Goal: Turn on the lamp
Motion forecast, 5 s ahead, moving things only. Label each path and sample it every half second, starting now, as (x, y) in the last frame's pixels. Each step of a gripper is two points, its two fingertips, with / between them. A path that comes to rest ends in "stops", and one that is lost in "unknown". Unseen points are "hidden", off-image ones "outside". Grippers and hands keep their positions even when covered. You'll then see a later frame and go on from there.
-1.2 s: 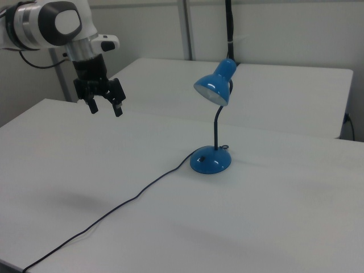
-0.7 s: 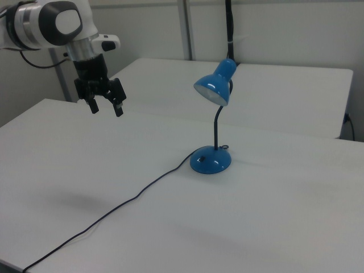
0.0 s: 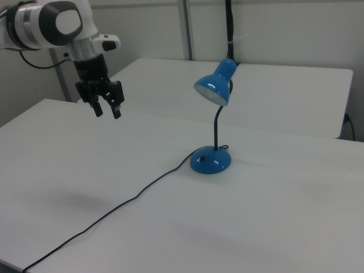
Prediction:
gripper: (118, 117)/(101, 115) (112, 118)/(112, 118) (128, 122)/(127, 122) (159, 132)/(158, 132) (185, 148)/(185, 148) (193, 149)/(193, 149) (199, 151)/(199, 151) (203, 151)/(203, 150) (202, 152)/(202, 152) (202, 154)/(202, 154) (204, 156)/(204, 155)

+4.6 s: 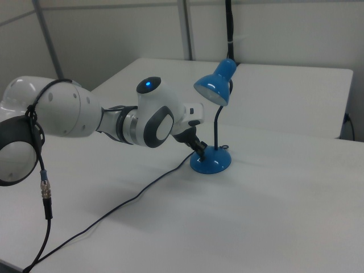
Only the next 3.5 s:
gripper: (202, 154)/(202, 154) (204, 156)/(204, 156) (204, 156)/(204, 156) (206, 157)/(205, 157) (208, 157)/(208, 157) (205, 157)/(204, 157) (162, 145)/(161, 145) (126, 129)/(122, 129)

